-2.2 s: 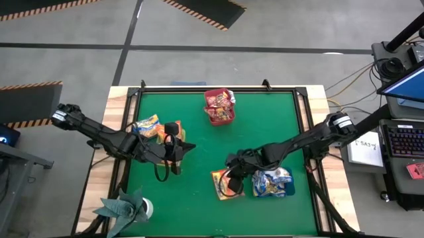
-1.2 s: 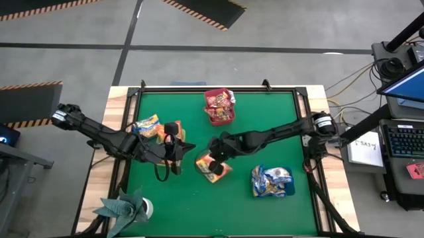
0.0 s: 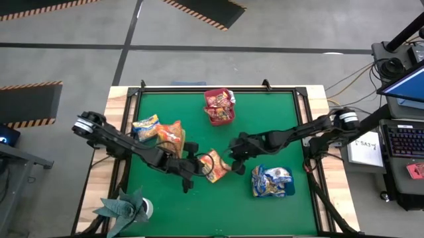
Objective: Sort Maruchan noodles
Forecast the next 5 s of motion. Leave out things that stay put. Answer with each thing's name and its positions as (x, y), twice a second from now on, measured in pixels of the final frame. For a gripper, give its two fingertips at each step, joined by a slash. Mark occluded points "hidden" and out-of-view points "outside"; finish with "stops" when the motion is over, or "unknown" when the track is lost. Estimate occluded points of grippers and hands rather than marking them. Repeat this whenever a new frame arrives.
orange noodle packet: (213, 165) (213, 165) (213, 165) (212, 165) (211, 165) (210, 165) (211, 166) (212, 167) (203, 166) (185, 151) (171, 138)
robot's left gripper: (204, 165)/(204, 165) (204, 168)/(204, 168) (204, 168)/(204, 168) (204, 169)/(204, 169) (203, 168)/(203, 168) (203, 168)/(203, 168) (203, 168)/(203, 168) (201, 167)/(201, 167) (197, 157)/(197, 157) (183, 135)/(183, 135) (169, 122)/(169, 122)
robot's right gripper: (229, 157)/(229, 157) (226, 158)/(227, 156) (223, 162)/(227, 155) (219, 163)/(224, 155) (215, 166)/(220, 159) (209, 168)/(214, 161) (209, 167)/(211, 163) (210, 165)/(210, 164) (205, 163)/(205, 162) (188, 150)/(188, 148) (175, 143)/(176, 141)

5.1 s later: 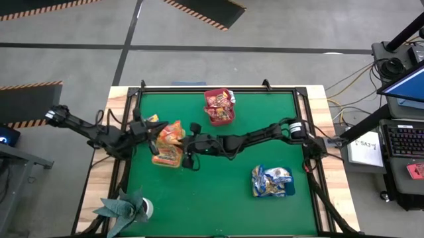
orange noodle packet: (170, 137) (169, 138) (169, 141) (171, 144) (172, 151) (171, 150) (170, 147) (170, 145) stops
robot's left gripper: (168, 122)/(168, 122) (166, 122)/(166, 122) (167, 122)/(167, 122) (170, 125)/(170, 125) (180, 139)/(180, 139) (174, 140)/(174, 140) (168, 141)/(168, 141) (163, 144)/(163, 144) (162, 143)/(162, 143) (164, 135)/(164, 135) (163, 131)/(163, 131)
robot's right gripper: (175, 143)/(175, 141) (172, 143)/(172, 141) (172, 147)/(172, 143) (174, 145)/(174, 143) (196, 147)/(196, 147) (203, 148)/(203, 148) stops

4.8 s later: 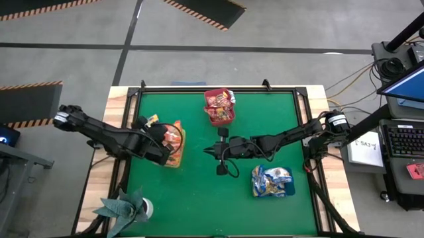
robot's left gripper: (164, 129)/(164, 129) (162, 136)/(162, 136) (169, 127)/(169, 127) (163, 112)/(163, 112) (145, 123)/(145, 123) (142, 126)/(146, 129) (144, 119)/(150, 124) (140, 115)/(145, 118) (143, 118)/(147, 121) (142, 127)/(147, 130) (145, 126)/(147, 127)
robot's right gripper: (203, 150)/(203, 150) (203, 150)/(203, 150) (215, 149)/(215, 148) (227, 144)/(227, 144) stops

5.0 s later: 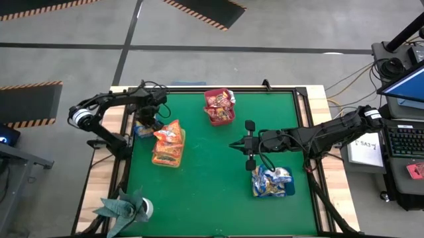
blue noodle packet: (146, 126) (163, 109) (182, 119) (201, 128) (212, 141) (218, 155) (224, 169) stops
robot's left gripper: (145, 126)/(147, 127) (161, 107)/(161, 107) (178, 102)/(178, 102) (196, 113)/(196, 113) (213, 146)/(213, 146) (218, 164)/(218, 164) (220, 162)/(220, 166) (214, 171)/(214, 174) (213, 170)/(212, 172) (208, 164)/(207, 166) (199, 156)/(199, 158)
robot's right gripper: (229, 146)/(229, 146) (229, 146)/(229, 146) (229, 146)/(229, 146) (230, 146)/(230, 146) (238, 153)/(238, 153) (240, 156)/(240, 156) (238, 157)/(238, 157) (235, 158)/(237, 153) (227, 160)/(230, 153) (222, 165)/(225, 157) (222, 166)/(225, 158)

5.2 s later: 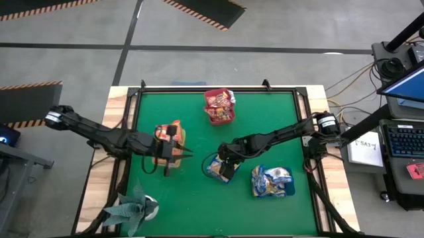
blue noodle packet: (223, 169) (222, 167) (224, 168) (228, 172) (257, 185) (276, 187) (276, 182) stops
robot's left gripper: (194, 153)/(194, 155) (185, 147)/(185, 149) stops
robot's right gripper: (222, 167)/(226, 159) (221, 167)/(223, 162) (222, 164)/(222, 164) (221, 161)/(221, 161) (252, 186)/(252, 186) (282, 183)/(282, 183) (279, 179)/(279, 178) (278, 179)/(278, 177) (270, 167)/(270, 165) (271, 169)/(272, 168) (267, 171)/(268, 169)

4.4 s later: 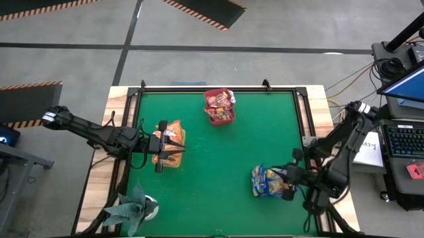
robot's left gripper: (186, 148)/(185, 150) (186, 147)/(185, 150) (186, 148)/(185, 150) (186, 148)/(185, 150) (186, 148)/(185, 150) (186, 148)/(185, 150) (186, 148)/(185, 150) (186, 148)/(185, 150) (186, 148)/(185, 150) (186, 148)/(185, 150) (175, 149)/(175, 152)
robot's right gripper: (271, 169)/(271, 167) (267, 171)/(268, 170) (267, 175)/(267, 174) (264, 180)/(264, 179) (262, 180)/(262, 178) (260, 183)/(260, 182) (256, 171)/(256, 169) (258, 172)/(258, 170) (269, 170)/(269, 169) (267, 173)/(268, 172) (257, 169)/(257, 168)

